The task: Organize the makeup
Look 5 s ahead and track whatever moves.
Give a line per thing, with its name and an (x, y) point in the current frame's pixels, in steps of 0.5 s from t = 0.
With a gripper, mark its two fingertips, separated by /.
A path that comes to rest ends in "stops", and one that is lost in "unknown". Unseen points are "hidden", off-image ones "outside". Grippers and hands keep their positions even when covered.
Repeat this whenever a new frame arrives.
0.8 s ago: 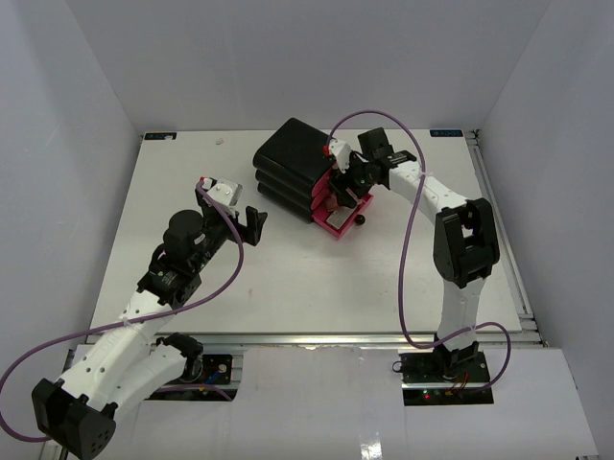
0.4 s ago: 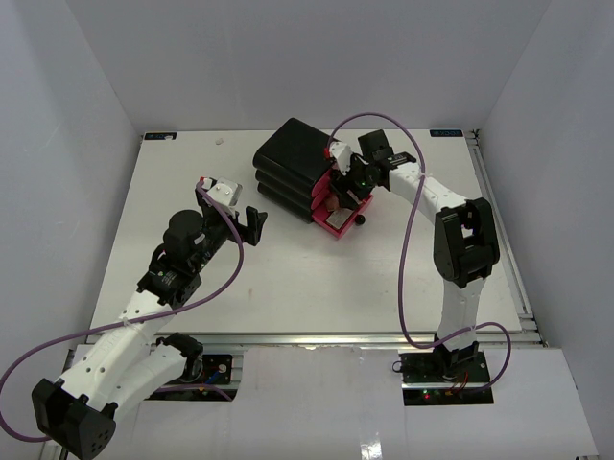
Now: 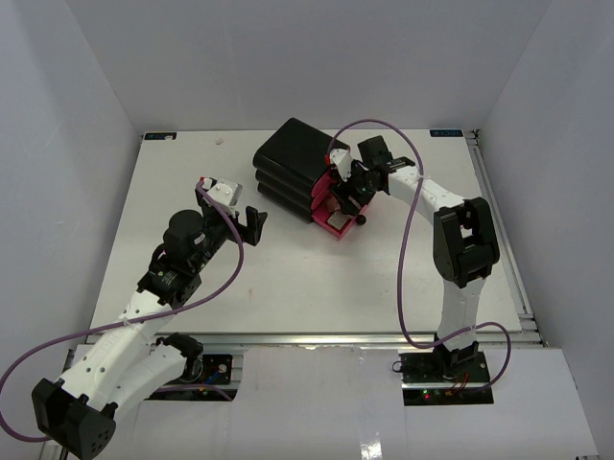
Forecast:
robot's left gripper: (234, 198)/(266, 212) (235, 198)/(266, 213) (262, 207)/(285, 228) (341, 241)/(347, 252) (335, 240)/(345, 251) (257, 231)/(284, 247) (250, 234)/(279, 249) stops
robot's right gripper: (344, 212)/(356, 195) (343, 211)/(358, 191) (369, 201)/(381, 185) (384, 209)/(389, 205) (372, 194)/(375, 192) (352, 193)/(356, 191) (347, 198)/(350, 196) (345, 193)/(348, 192) (342, 188)/(345, 186) (343, 189)/(346, 188) (348, 189)/(352, 187)

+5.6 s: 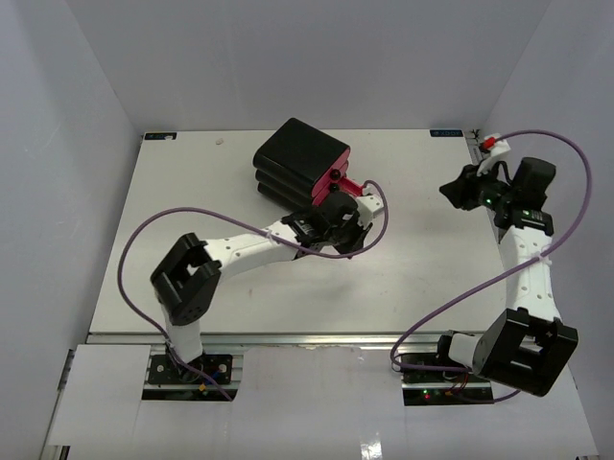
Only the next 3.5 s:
pink drawer with black knob: (341, 207) (341, 206) (331, 199) (320, 191) stops
robot's left gripper: (359, 244)/(362, 246) (372, 237)/(374, 238) (347, 212)/(360, 225) (329, 197)/(350, 215) (326, 199)/(345, 218) (332, 201)/(351, 223) (304, 191)/(330, 212) (241, 220)/(269, 231)
robot's right gripper: (438, 187)/(445, 185) (445, 195)/(451, 194) (443, 196)/(449, 194) (441, 198)/(447, 196) (441, 198)/(447, 197) (440, 199)/(447, 197) (424, 208)/(439, 201) (412, 225)/(437, 211)

